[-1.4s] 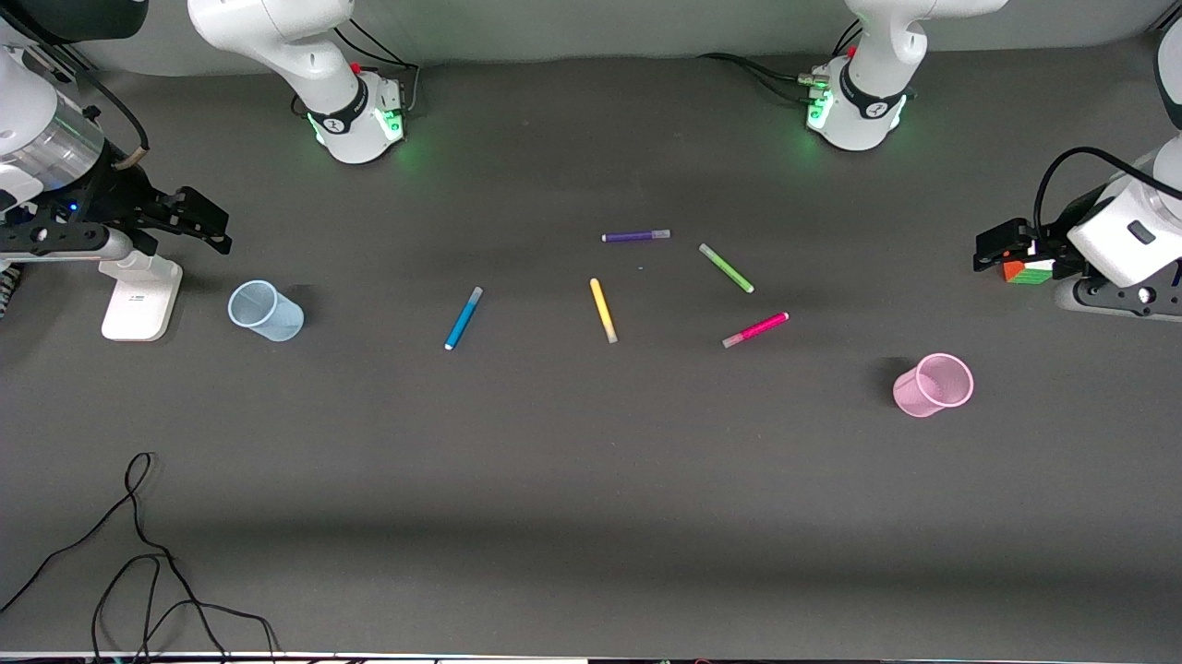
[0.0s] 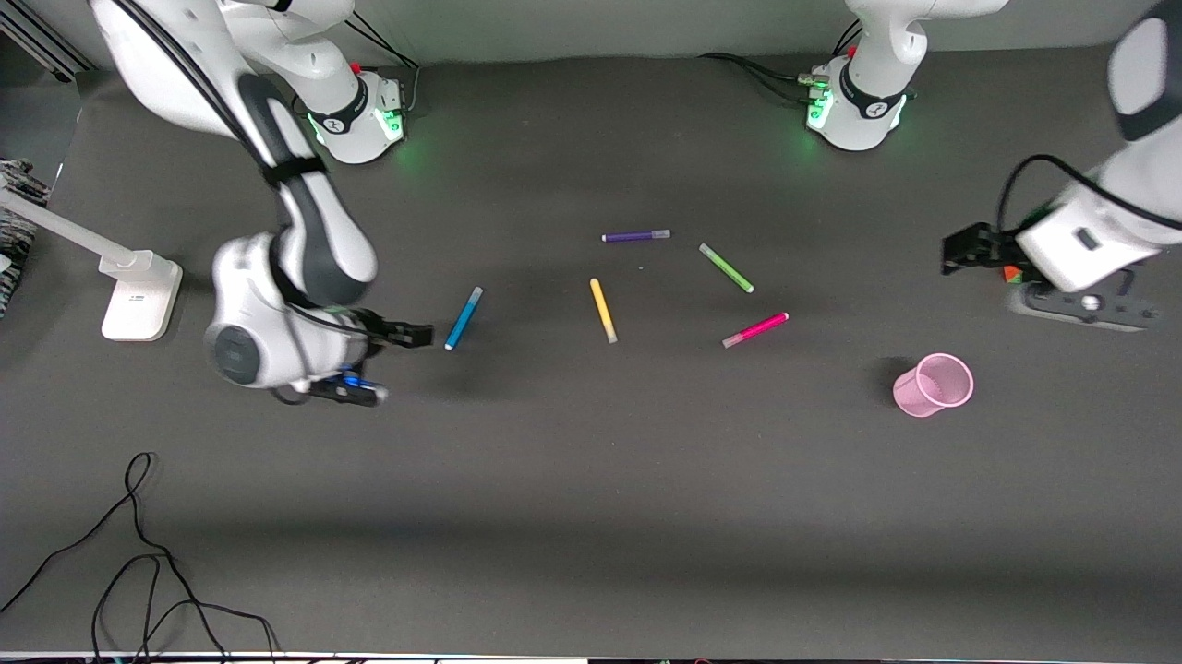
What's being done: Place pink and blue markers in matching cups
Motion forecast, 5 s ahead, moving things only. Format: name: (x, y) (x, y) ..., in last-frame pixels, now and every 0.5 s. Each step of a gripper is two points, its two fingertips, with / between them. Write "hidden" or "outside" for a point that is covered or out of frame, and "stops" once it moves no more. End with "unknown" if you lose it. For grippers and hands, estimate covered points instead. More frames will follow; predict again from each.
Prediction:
blue marker: (464, 317) (464, 317) (464, 317) (462, 315) (410, 314) (303, 317) (253, 317) stops
pink marker: (755, 330) (755, 330) (755, 330) (755, 330) (755, 330) (755, 330) (763, 334) (777, 340) (791, 347) (857, 344) (955, 334)
robot's left gripper: (945, 269)/(1017, 281) (887, 239)/(950, 275) (844, 250)/(895, 291) (804, 280)/(846, 317) (771, 309)/(807, 343) (762, 308)/(796, 342) (762, 309)/(790, 337) (772, 323)/(779, 329) (777, 321)/(784, 326) (860, 306)/(870, 311) (969, 298)/(981, 299)
robot's right gripper: (385, 322)/(431, 330) (420, 331)/(461, 342) (434, 332)/(464, 341) (448, 335)/(456, 337) (411, 334)/(420, 336) (284, 336)/(295, 337) (215, 331)/(227, 331) (220, 336)/(231, 335) (227, 331)/(243, 330) (203, 328)/(256, 326) (198, 334)/(256, 332)

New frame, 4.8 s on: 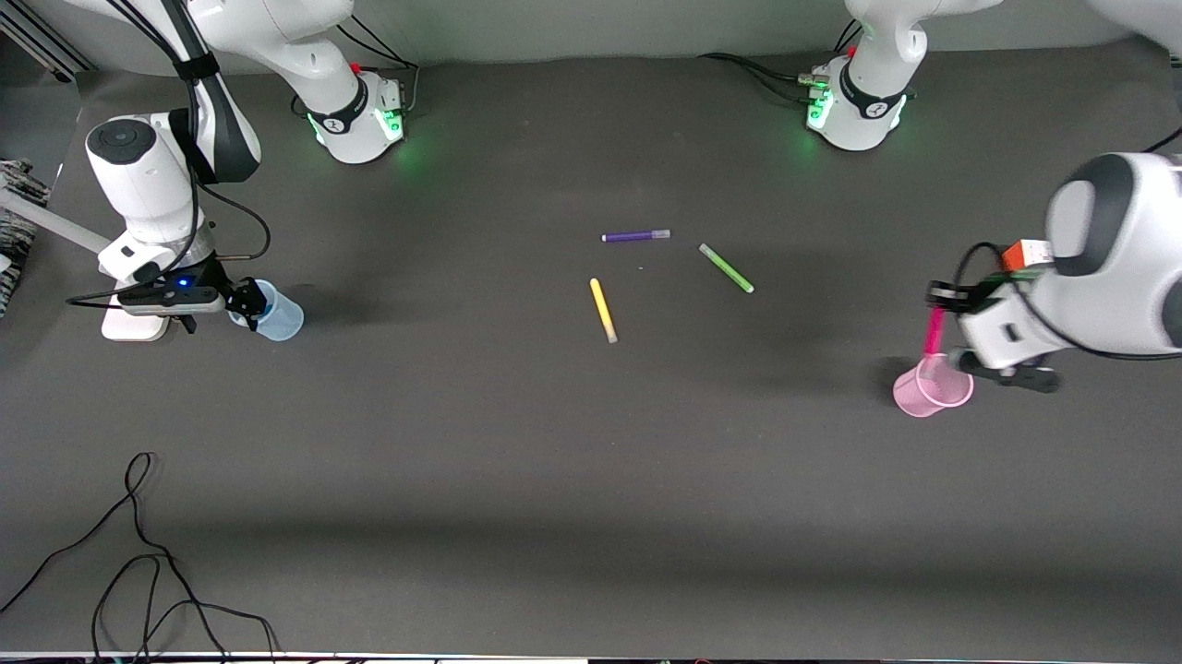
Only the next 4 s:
pink marker: (933, 336) (991, 330) (971, 340) (955, 356) (939, 372) stops
robot's left gripper: (932, 301)/(943, 303) (986, 297)/(998, 298) (967, 311)/(978, 311) (944, 329)/(954, 329) (935, 341)/(958, 341) (938, 357)/(997, 358) (989, 343)/(1058, 342) (1010, 303)/(1085, 303) (977, 274)/(1054, 279)
robot's right gripper: (195, 331)/(252, 329) (208, 335)/(266, 335) (199, 325)/(260, 329) (140, 308)/(209, 309) (161, 313)/(228, 314) stops

